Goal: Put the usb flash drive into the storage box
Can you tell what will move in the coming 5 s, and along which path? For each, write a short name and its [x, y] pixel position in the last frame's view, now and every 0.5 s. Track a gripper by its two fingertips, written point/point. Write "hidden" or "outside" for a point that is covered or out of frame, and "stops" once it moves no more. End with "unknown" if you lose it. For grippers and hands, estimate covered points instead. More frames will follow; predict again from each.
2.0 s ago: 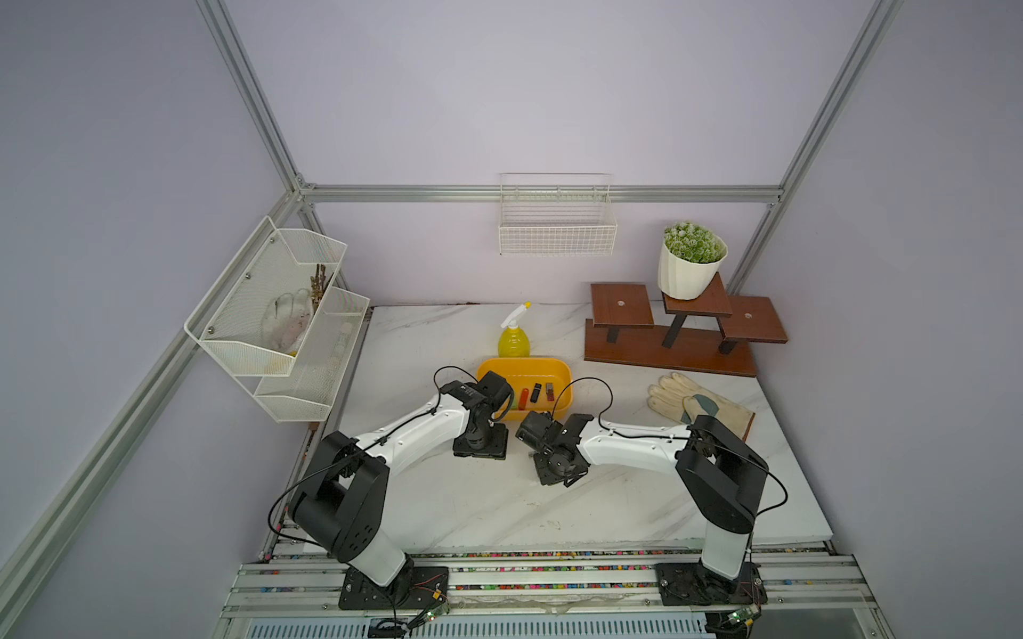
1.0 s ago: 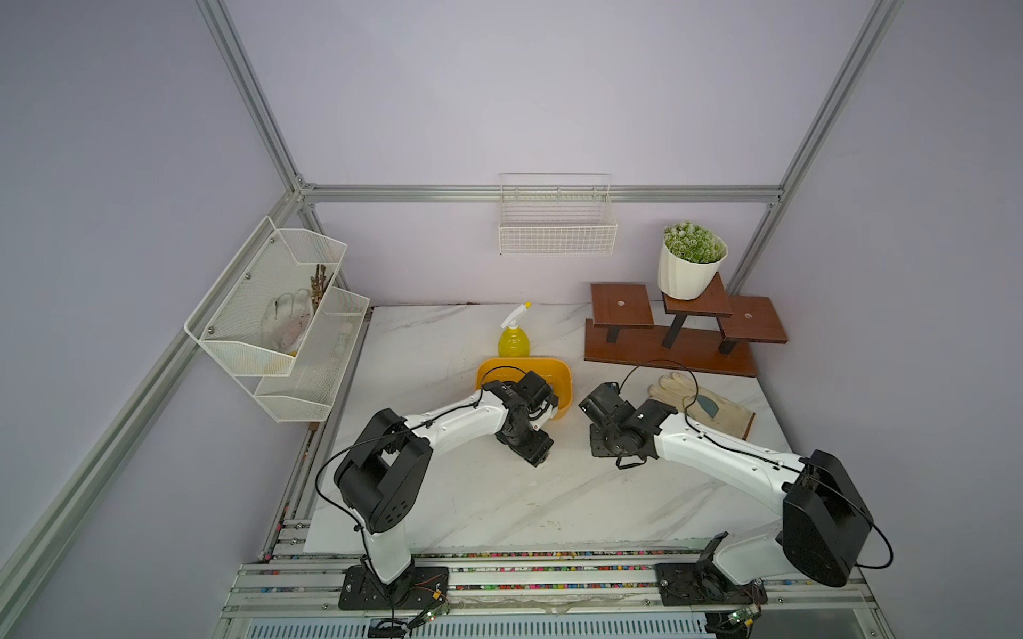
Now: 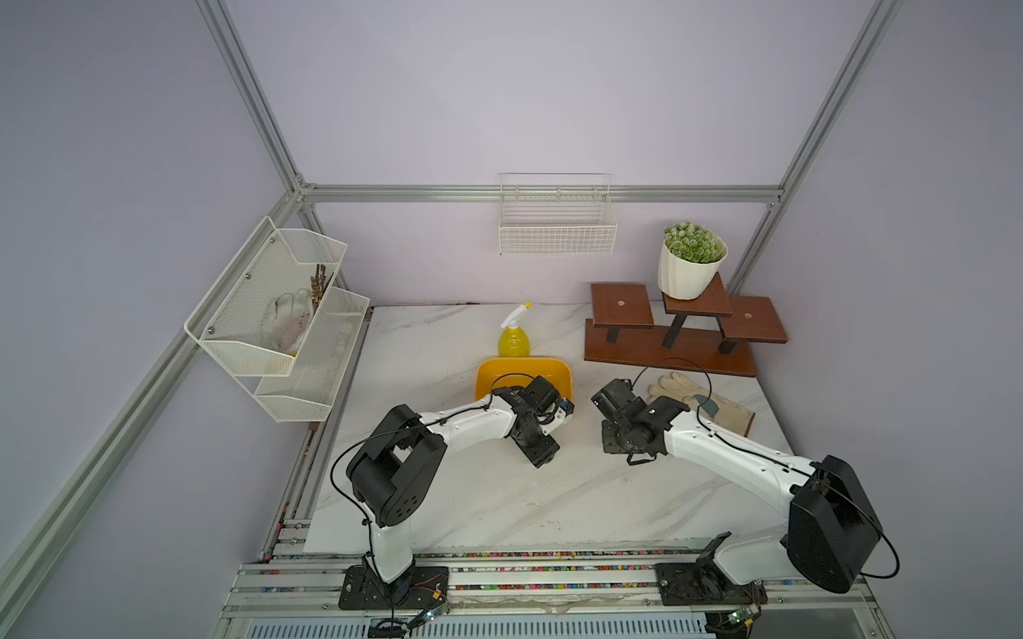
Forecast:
robot's left gripper: [535, 442]/[550, 460] [532, 447]/[546, 465] [536, 450]/[546, 464] [539, 453]/[544, 459] [540, 454]/[542, 457] [533, 436]/[536, 440] [510, 391]/[513, 394] [500, 391]/[504, 393] [495, 395]/[499, 397] stops
robot's right gripper: [616, 439]/[625, 439] [617, 439]/[626, 439] [618, 439]/[627, 439] [618, 439]/[627, 439] [619, 440]/[628, 440] [619, 440]/[628, 440] [614, 429]/[623, 429] [606, 417]/[615, 417] stops

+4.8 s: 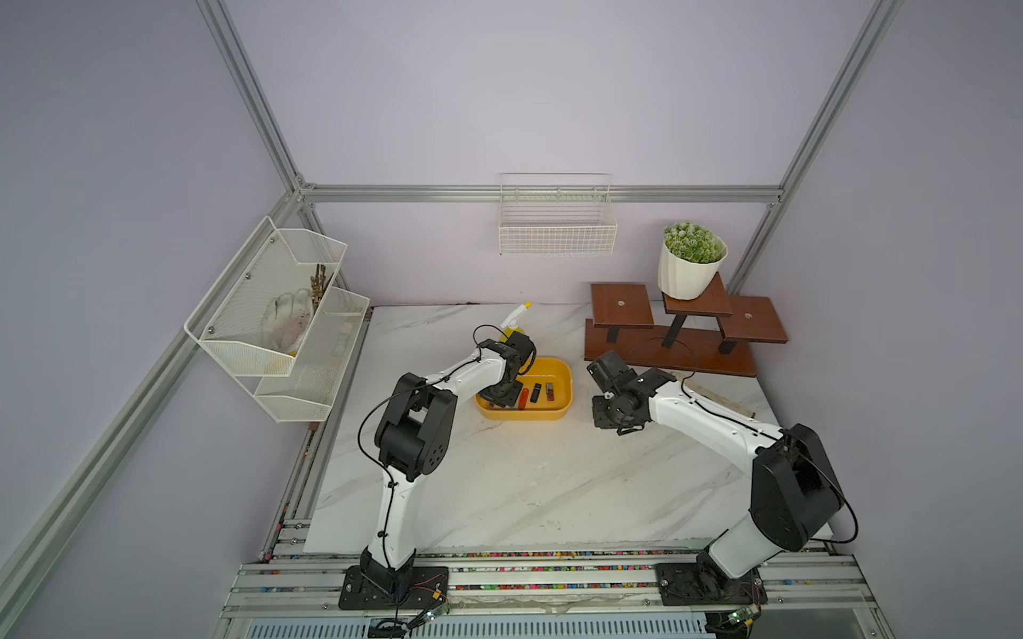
robot's left gripper: [492, 397]/[499, 400] [488, 395]/[500, 400] [481, 348]/[503, 355] [443, 374]/[468, 379] [419, 392]/[449, 393] [418, 398]/[450, 399] [414, 401]/[446, 402] stops
robot's right gripper: [605, 418]/[613, 417] [604, 418]/[613, 418] [585, 394]/[593, 394] [545, 376]/[552, 373] [525, 386]/[530, 380] [514, 388]/[518, 381] [508, 386]/[511, 379] [510, 386]/[512, 379] [513, 387]/[516, 380] stops

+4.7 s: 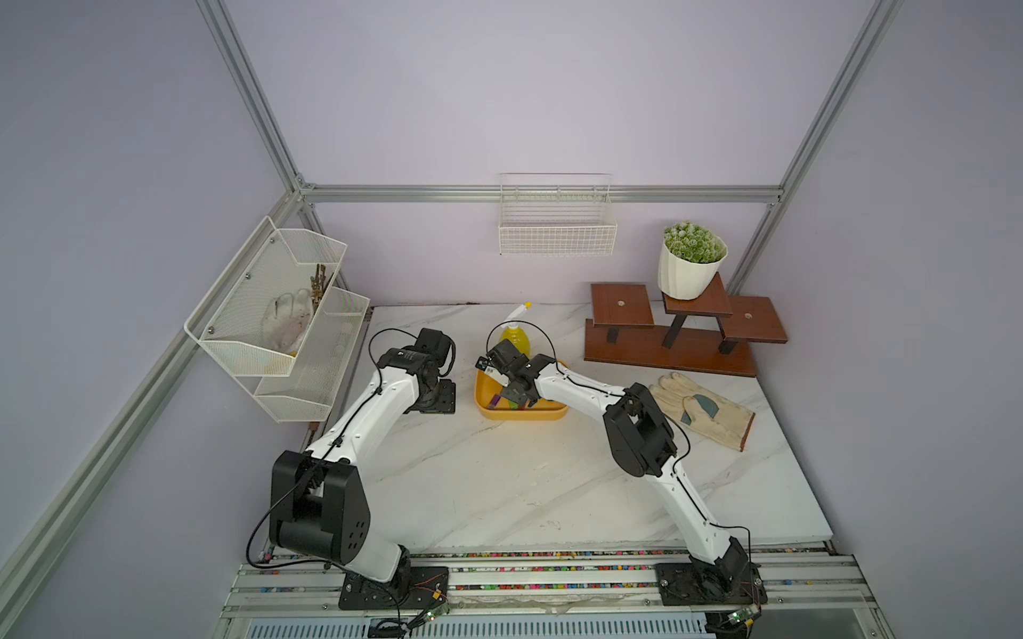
robot's left gripper: [414, 406]/[446, 406] [414, 406]/[446, 406] [415, 405]/[447, 405] [415, 388]/[449, 388] [402, 392]/[435, 392] [389, 404]/[428, 401] [388, 410]/[427, 406] [392, 393]/[431, 391] stops
robot's right gripper: [515, 385]/[518, 379] [515, 385]/[521, 374] [514, 382]/[520, 371] [520, 365]/[528, 353] [564, 376]/[585, 362] [599, 391]/[629, 380] [625, 387]/[665, 386] [653, 370]/[696, 377] [654, 392]/[695, 397] [651, 384]/[692, 388] [651, 381]/[692, 384]

